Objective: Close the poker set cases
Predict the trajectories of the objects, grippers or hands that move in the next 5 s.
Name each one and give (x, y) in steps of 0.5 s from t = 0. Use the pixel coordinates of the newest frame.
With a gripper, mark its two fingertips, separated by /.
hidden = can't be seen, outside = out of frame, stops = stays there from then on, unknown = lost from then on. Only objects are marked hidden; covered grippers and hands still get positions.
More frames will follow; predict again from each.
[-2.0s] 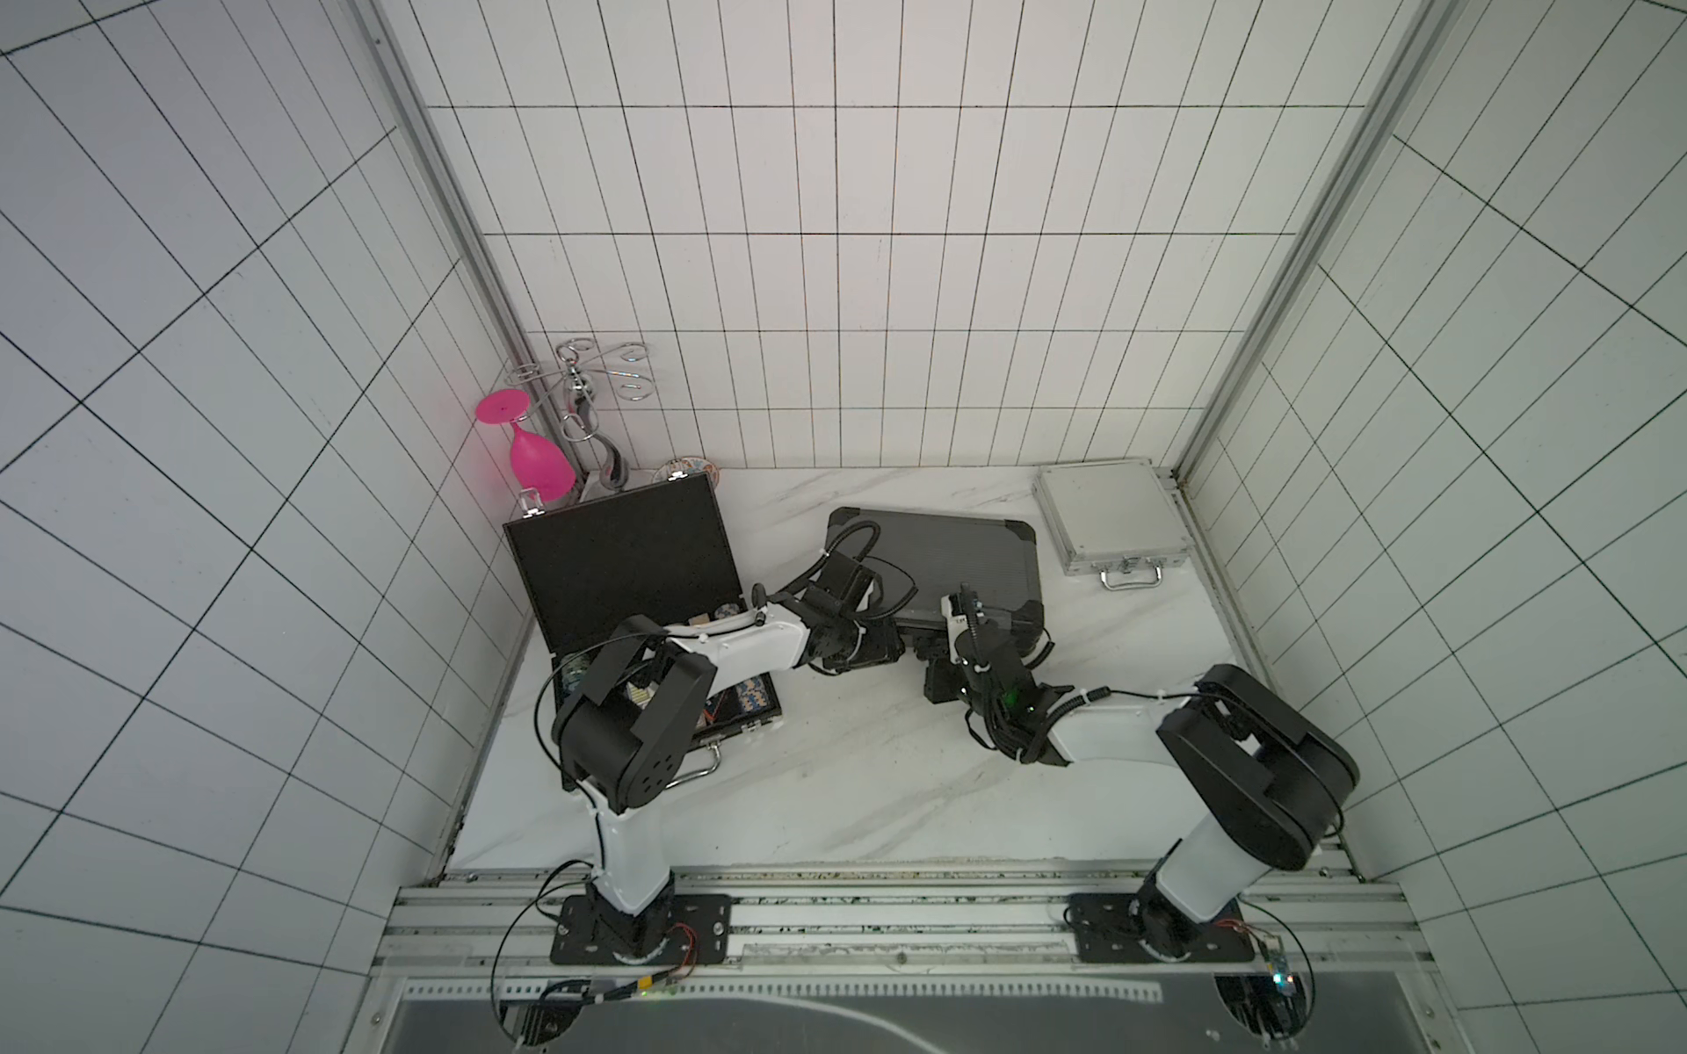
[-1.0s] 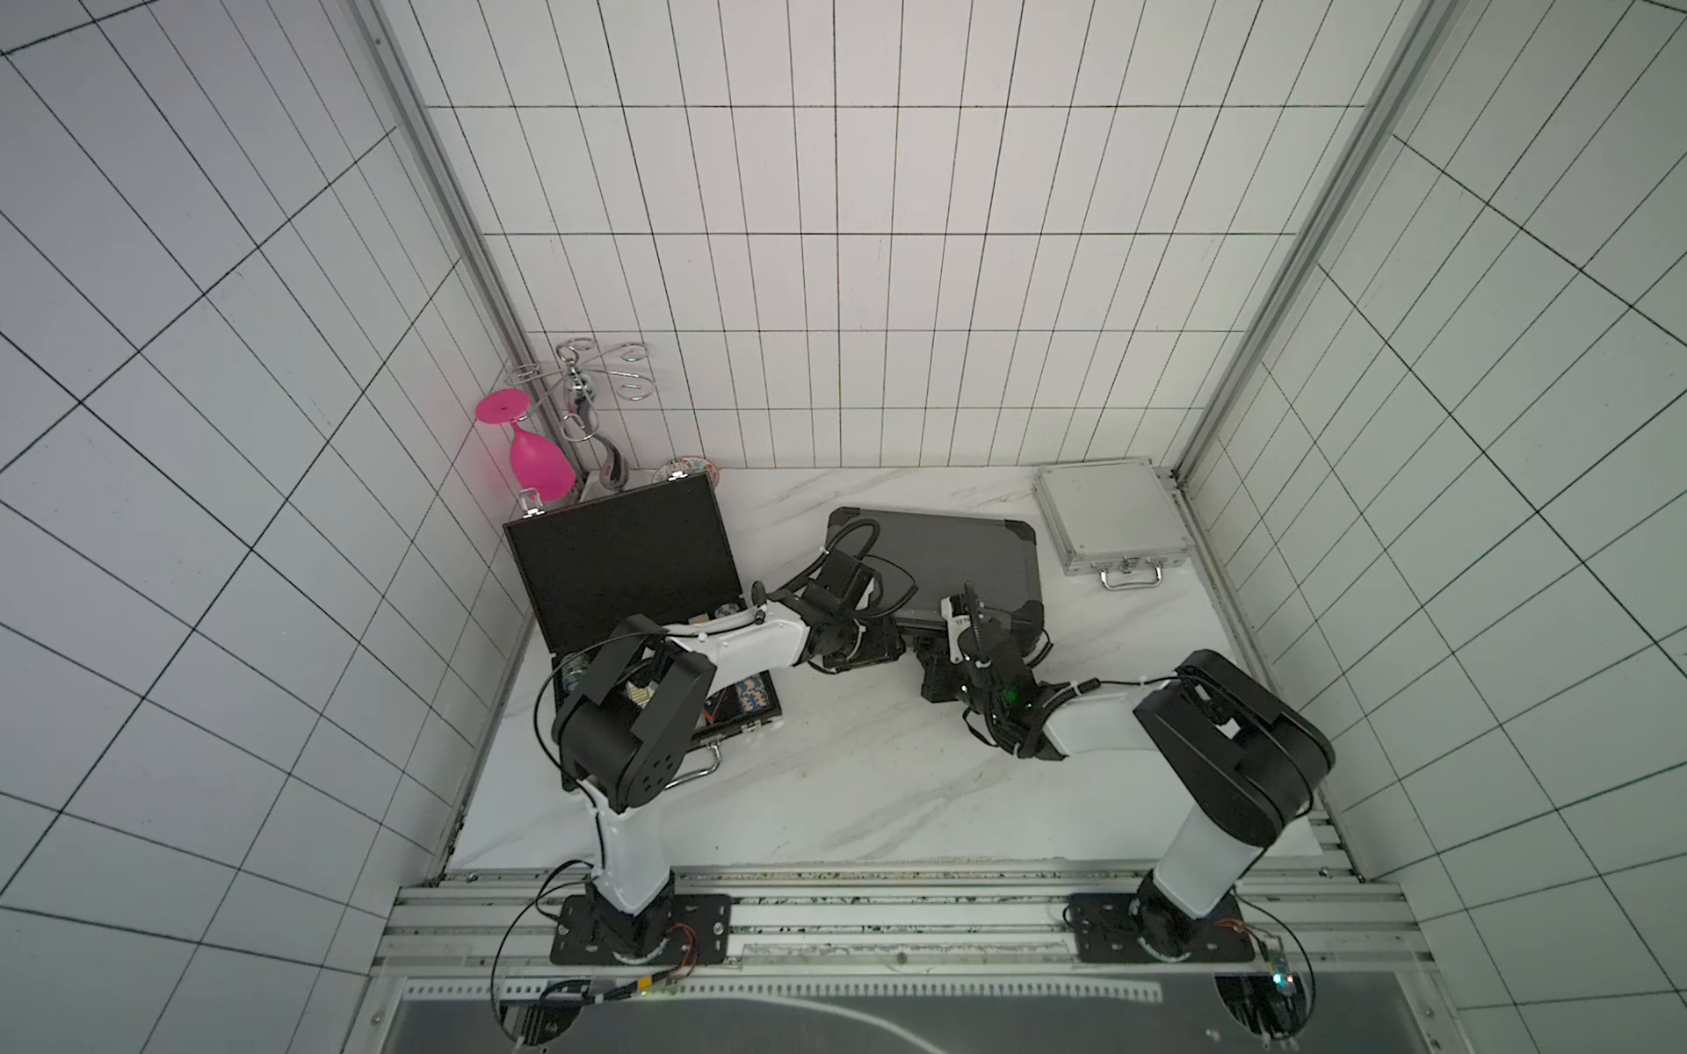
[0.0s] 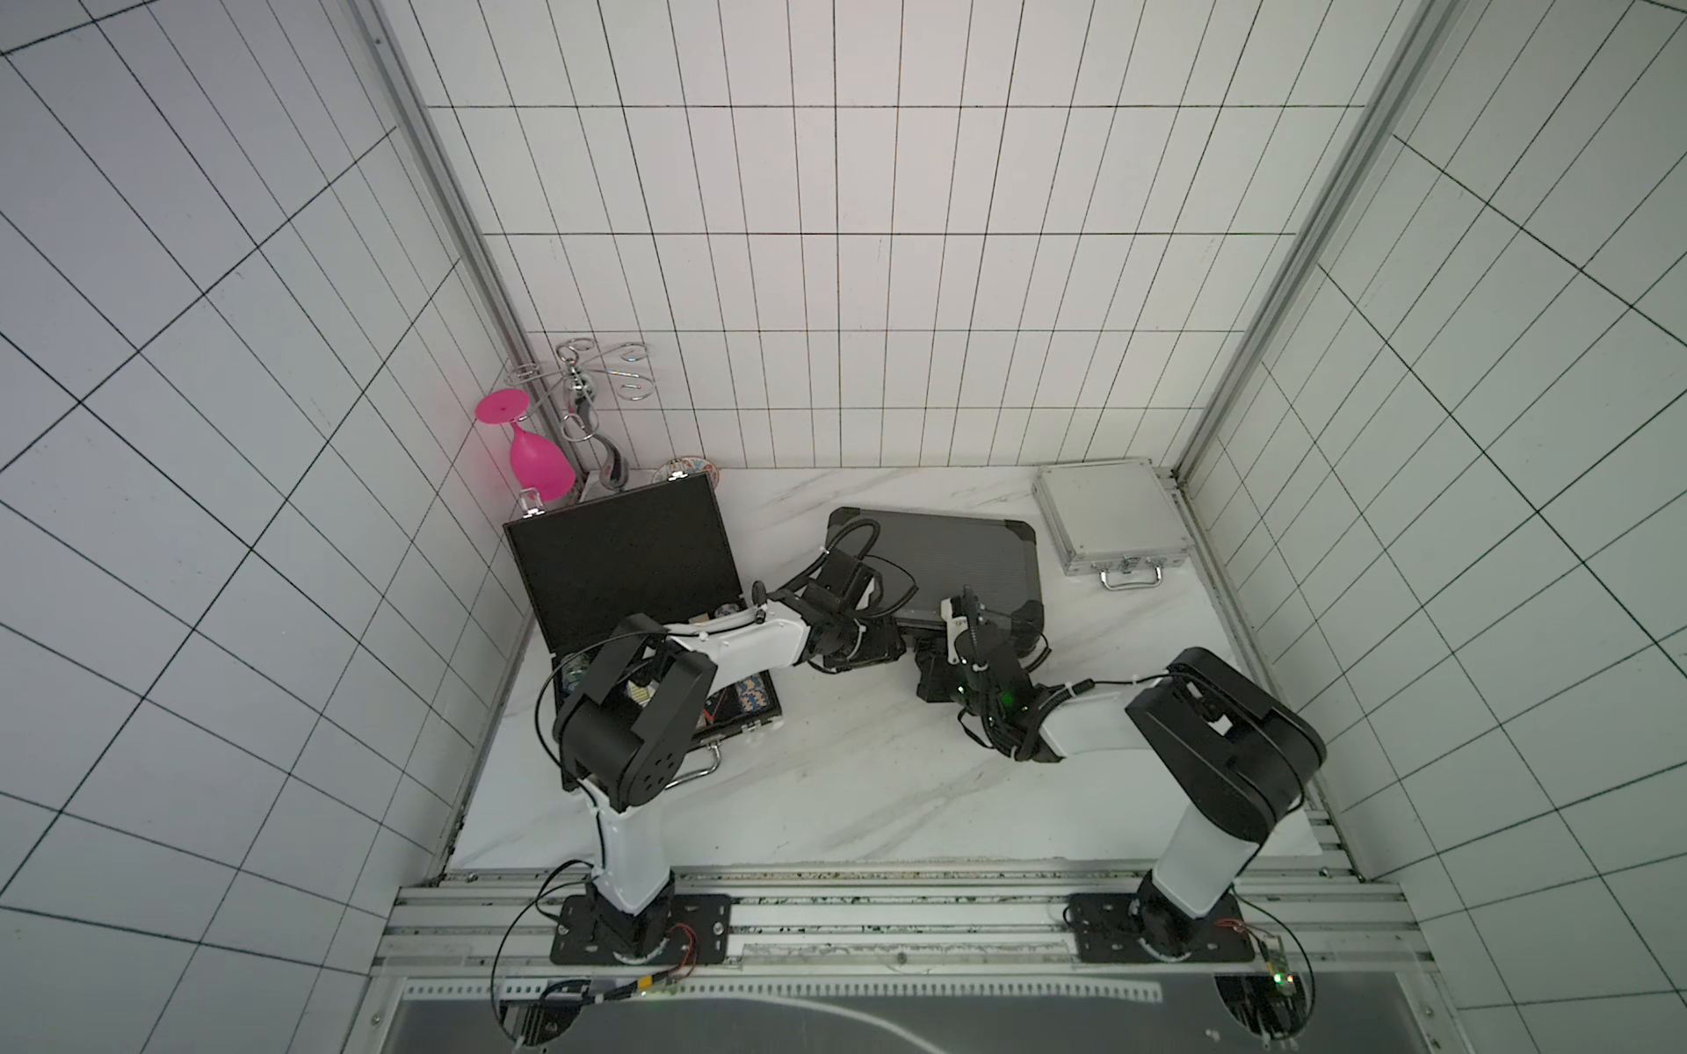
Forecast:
right gripper: (917, 659)/(925, 648) (915, 657)/(924, 646) (913, 654)/(923, 644) (916, 653)/(927, 643) (922, 652)/(933, 641) (923, 650)/(934, 639) (916, 648)/(927, 638) (917, 648)/(927, 638) (919, 648)/(930, 638) (934, 645)/(941, 633) (951, 641)/(954, 628)

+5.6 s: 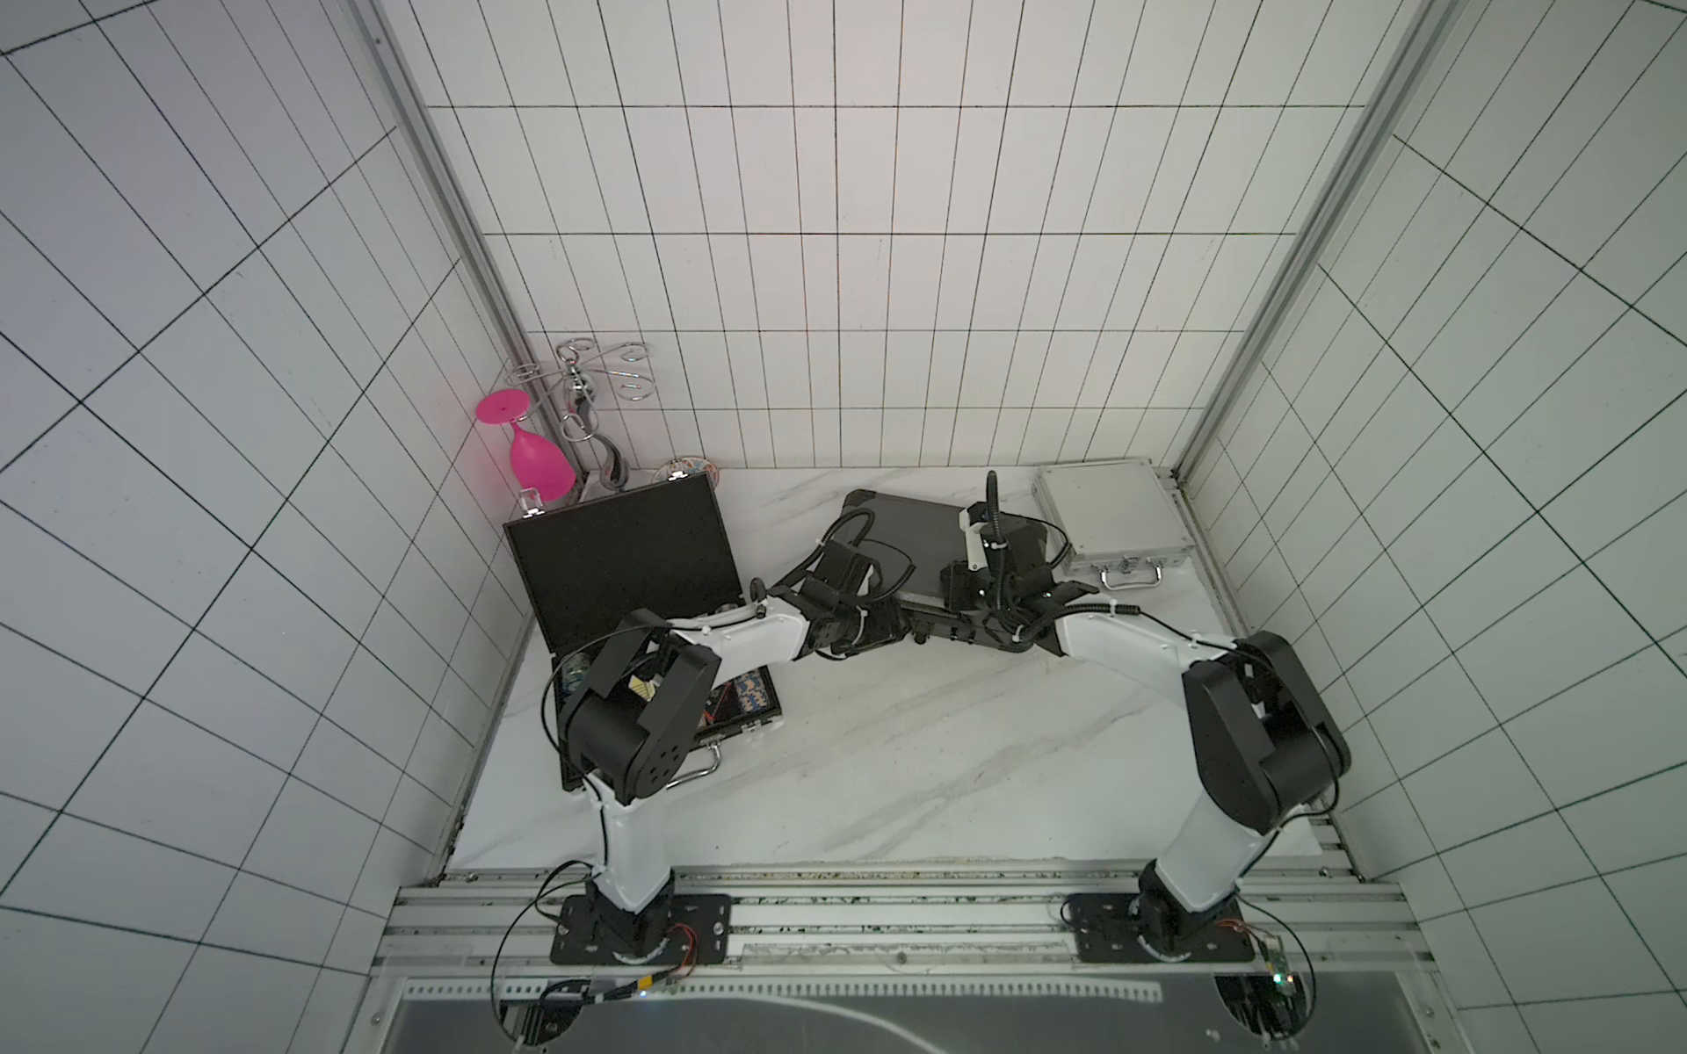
left gripper: (909, 632)/(909, 619) (920, 646)/(917, 632) (923, 664)/(917, 651) (933, 651)/(925, 638) (937, 638)/(930, 627) (932, 635)/(924, 624) (912, 652)/(901, 641) (906, 660)/(895, 650) (912, 635)/(899, 628) stops

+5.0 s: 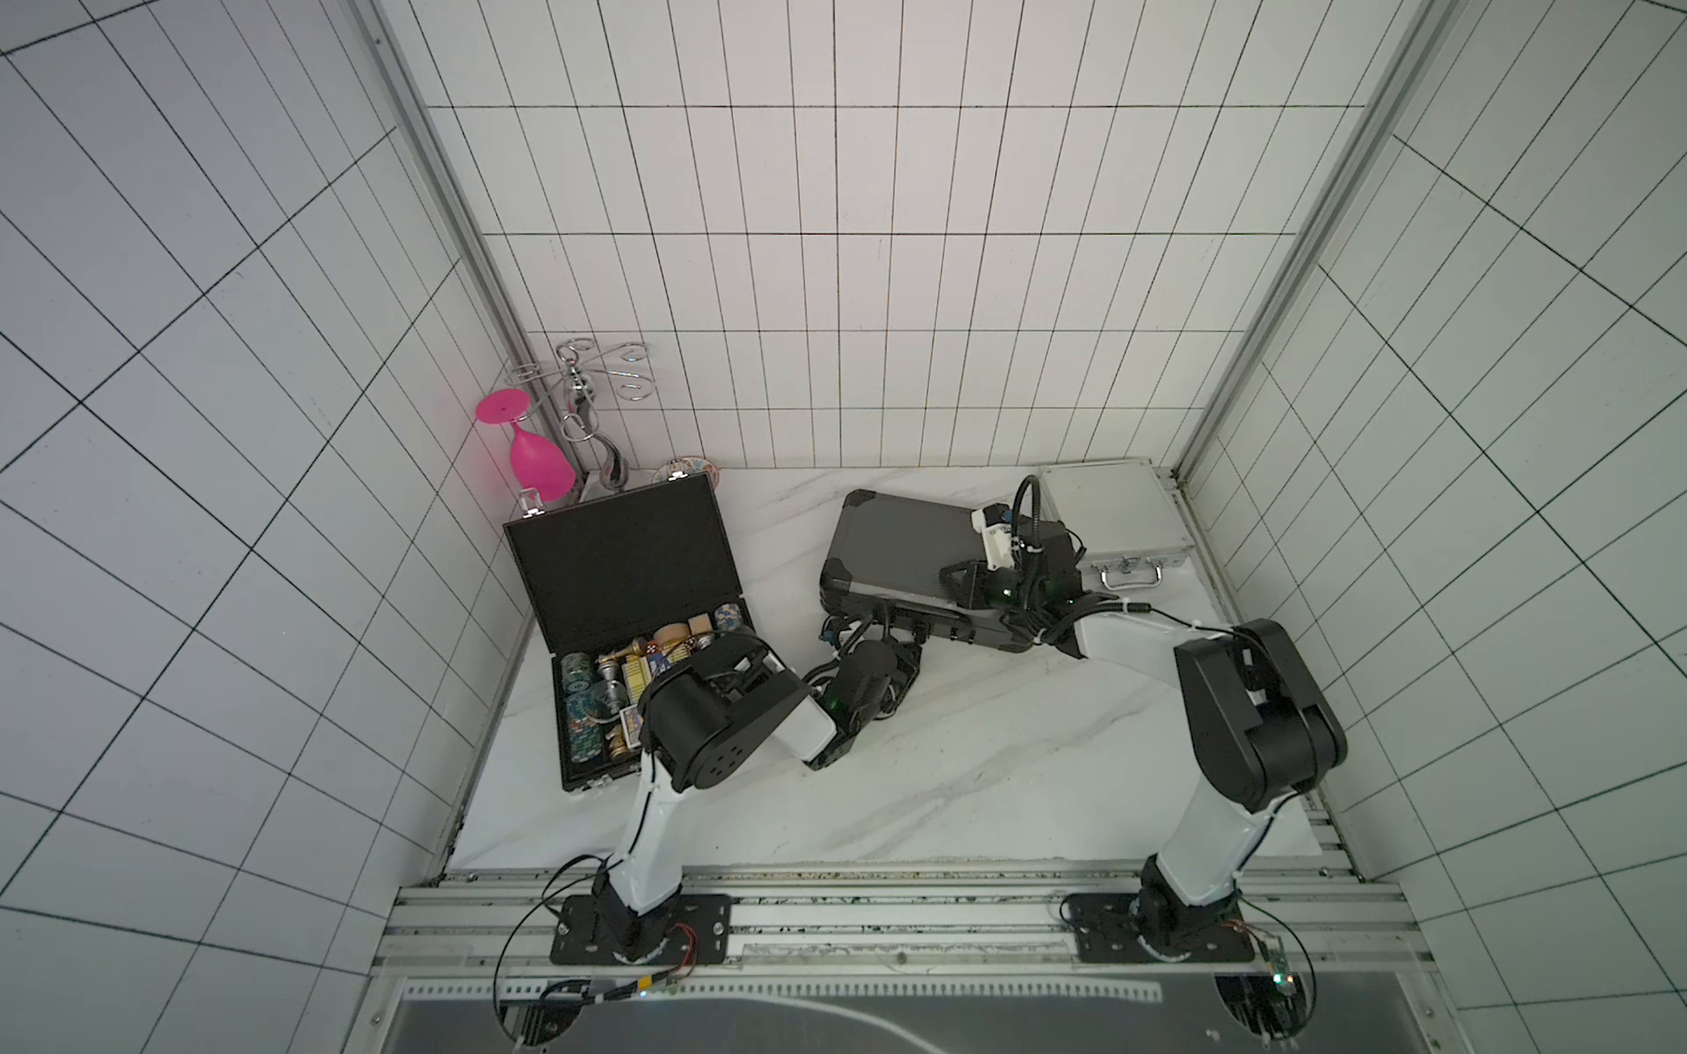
left gripper: (912, 638)/(899, 630) (912, 638)/(899, 630) (921, 638)/(908, 630) (917, 636)/(904, 628) (923, 627)/(910, 619) (901, 627)/(888, 619) (898, 625)/(885, 617) (912, 624)/(898, 617) (917, 622)/(906, 612) (877, 592)/(871, 580) (735, 585)/(728, 574)
right gripper: (941, 582)/(944, 569) (941, 582)/(944, 569) (941, 582)/(944, 569) (941, 582)/(944, 569) (941, 582)/(944, 569) (941, 582)/(944, 569) (941, 582)/(944, 569) (941, 582)/(944, 569) (941, 582)/(944, 569) (958, 595)/(958, 582) (883, 648)/(878, 635)

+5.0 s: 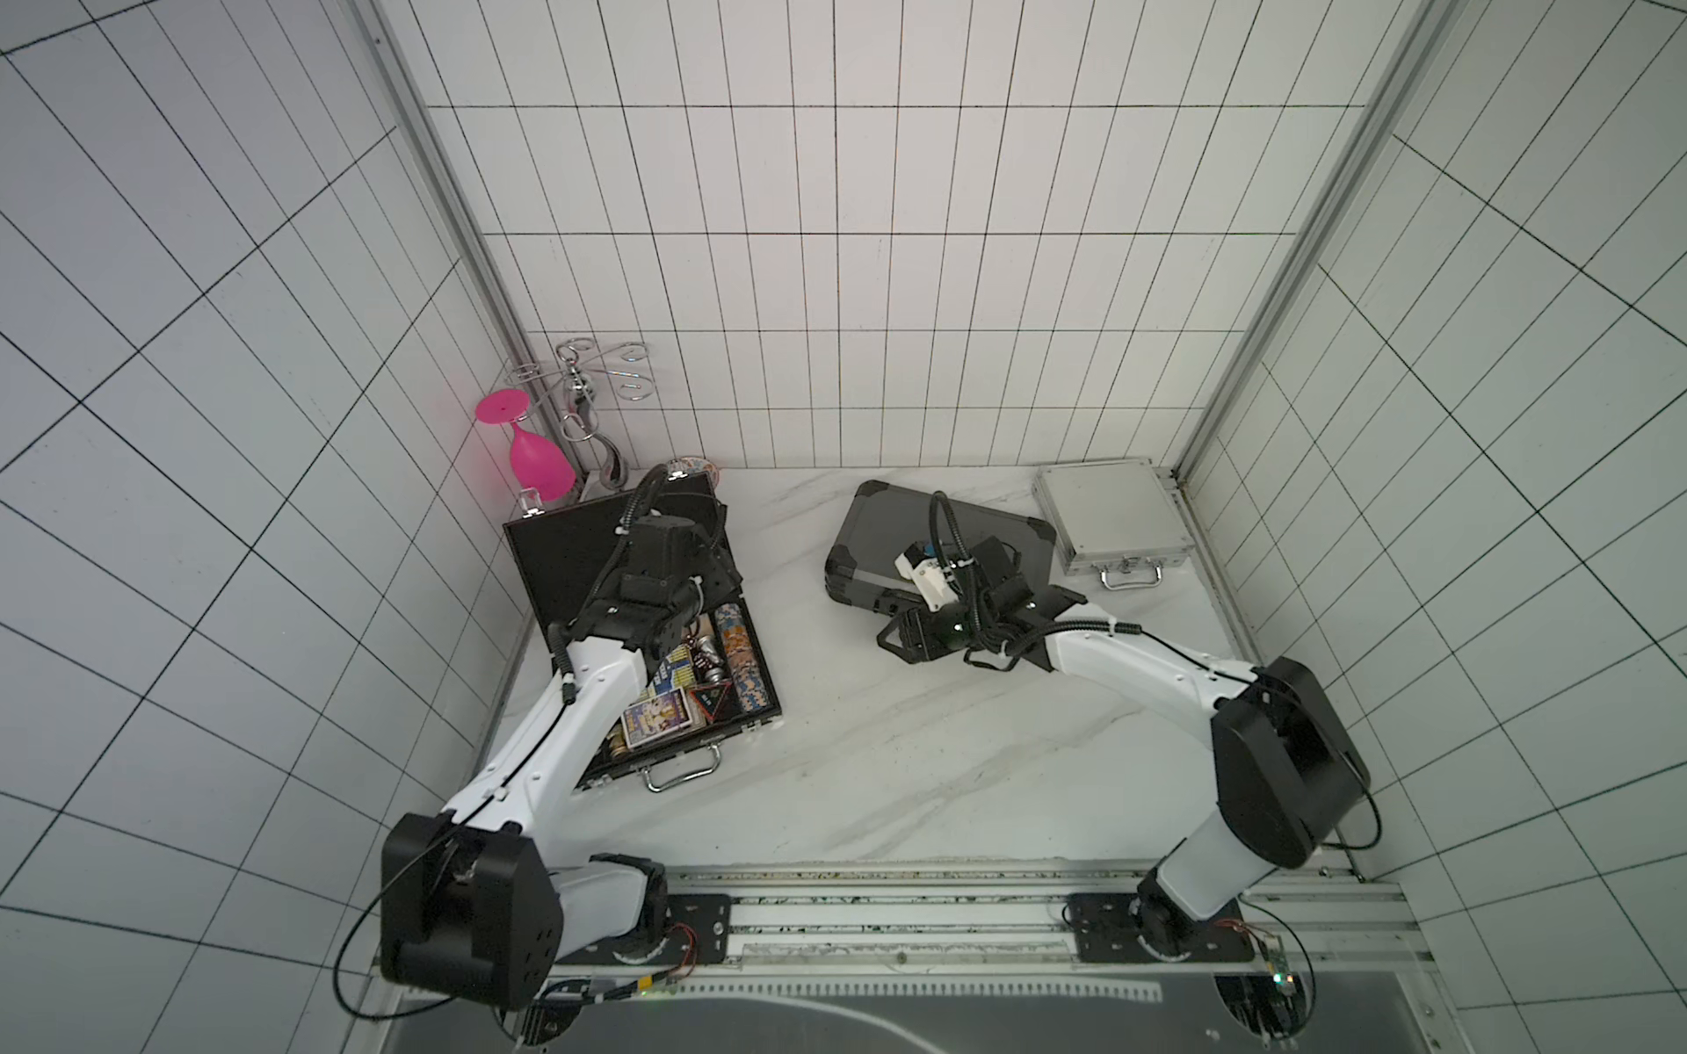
black poker case with silver handle: (643, 627) (643, 627) (643, 627) (643, 627) (643, 627) (643, 624) (645, 620) (646, 617) (646, 617) (676, 613) (712, 617)
left gripper: (735, 585)/(728, 574) (625, 640)/(614, 635) (585, 661)/(575, 659) (572, 693)/(561, 690) (567, 711)/(556, 711) (569, 711)/(559, 711) (576, 705)/(565, 707) (577, 704)/(567, 706) (577, 704)/(567, 706) (595, 726)/(583, 727) (618, 746)/(604, 746)
right gripper: (883, 648)/(878, 635) (801, 672)/(793, 659) (788, 667)/(783, 653) (788, 664)/(783, 651) (788, 664)/(783, 651) (791, 664)/(785, 651) (782, 662)/(777, 649) (776, 661)/(771, 648) (773, 661)/(768, 648) (804, 660)/(799, 646) (840, 663)/(834, 650)

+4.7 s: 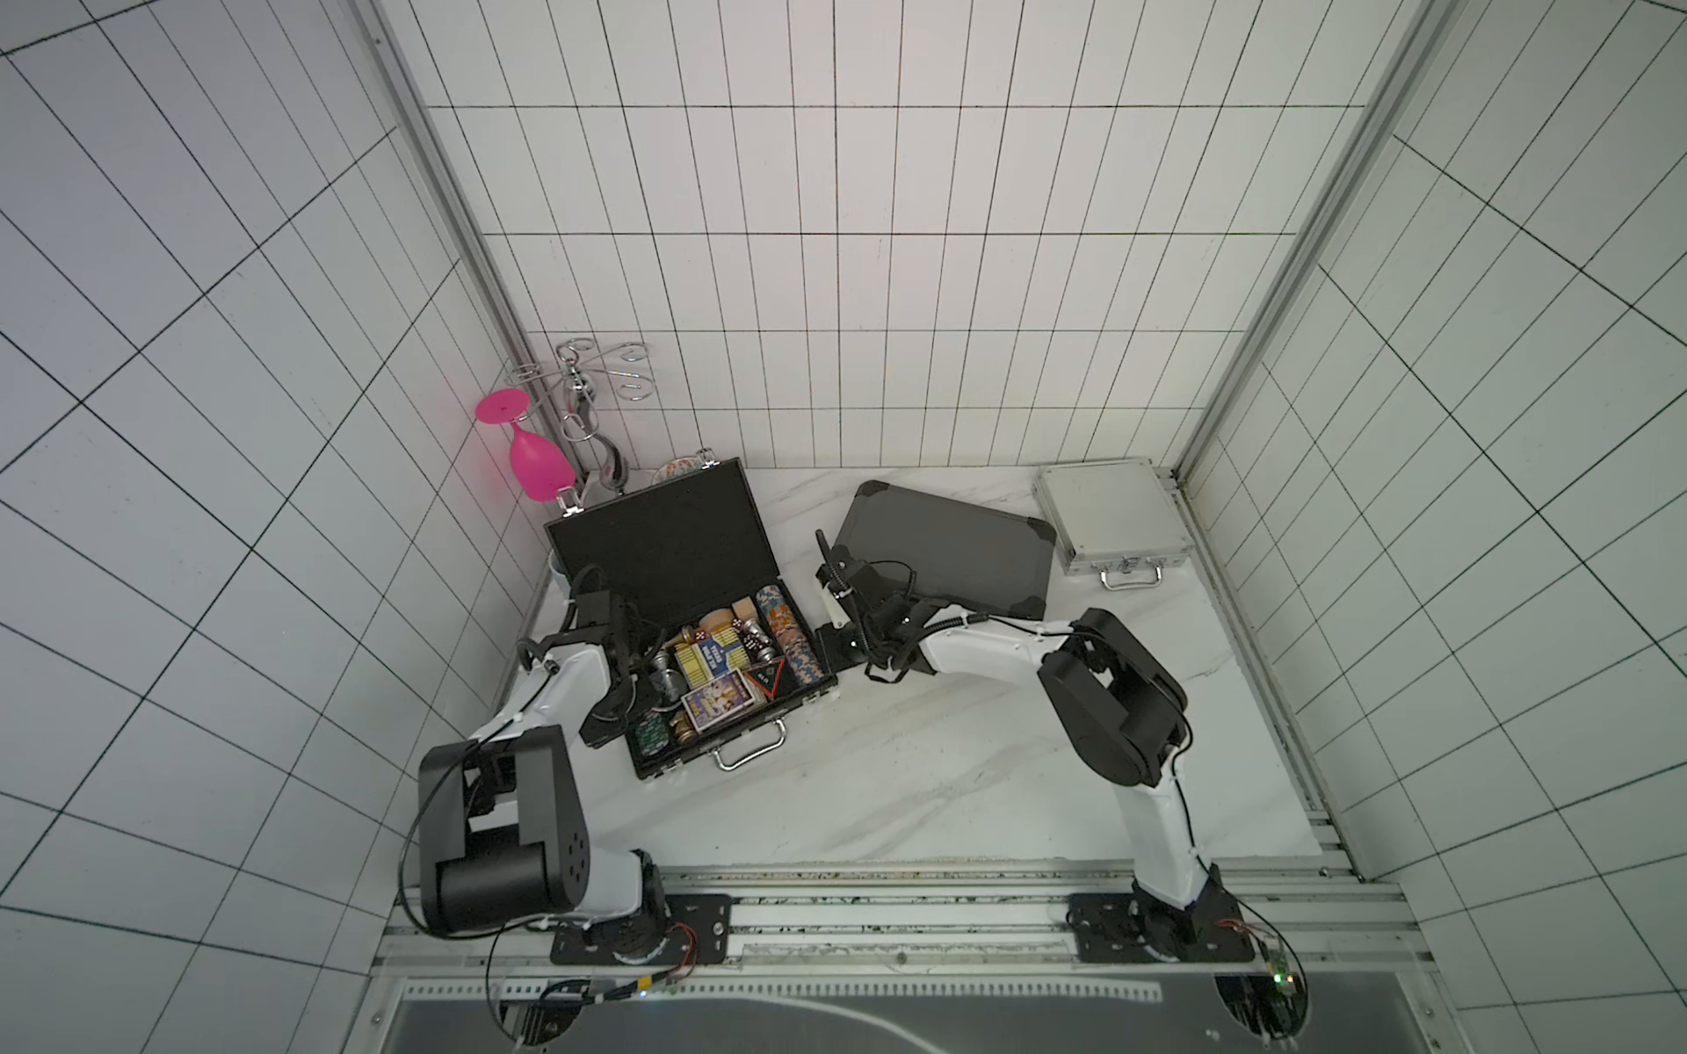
black poker case with silver handle: (691, 611) (723, 620) (738, 624) (738, 624) (738, 625) (740, 628) (742, 631) (749, 646) (758, 668) (762, 681) (762, 685)
left gripper: (604, 738)/(590, 738) (619, 738)/(606, 738) (622, 663)/(609, 661) (689, 510)/(681, 500) (712, 467)/(704, 456) (715, 482)/(707, 471) (718, 497)/(711, 487) (726, 527)/(718, 516) (737, 567)/(729, 556) (746, 609)/(740, 598) (756, 649)/(750, 636)
right gripper: (820, 659)/(814, 646) (850, 664)/(845, 651) (867, 660)/(861, 647) (865, 646)/(860, 633) (867, 649)/(862, 635) (867, 651)/(862, 637) (867, 653)/(862, 639) (863, 642)/(859, 628) (857, 622)/(854, 609) (860, 635)/(857, 622) (869, 667)/(867, 654)

